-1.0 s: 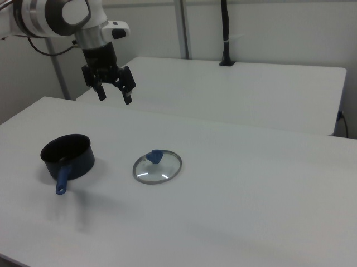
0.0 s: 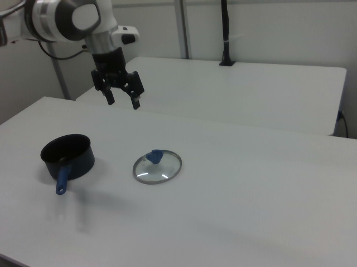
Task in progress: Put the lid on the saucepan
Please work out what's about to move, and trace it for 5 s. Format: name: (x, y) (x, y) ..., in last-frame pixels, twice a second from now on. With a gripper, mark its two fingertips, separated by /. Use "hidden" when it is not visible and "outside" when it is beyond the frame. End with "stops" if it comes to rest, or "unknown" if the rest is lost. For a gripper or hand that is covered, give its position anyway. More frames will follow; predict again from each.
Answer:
glass lid with blue knob: (157, 166) (157, 166) (157, 166) (157, 162) (156, 155) (138, 144) (92, 127) (78, 131) (70, 139) (65, 145) (65, 145)
gripper: (137, 108)/(114, 104) (153, 130)/(133, 124) (162, 152)/(143, 146) (165, 160)/(149, 153) (162, 162)/(152, 157) (147, 135)/(136, 130) (99, 121)/(88, 116) (70, 130)/(58, 126) (68, 137)/(57, 134) (71, 133)/(52, 128) (70, 120)/(53, 116)

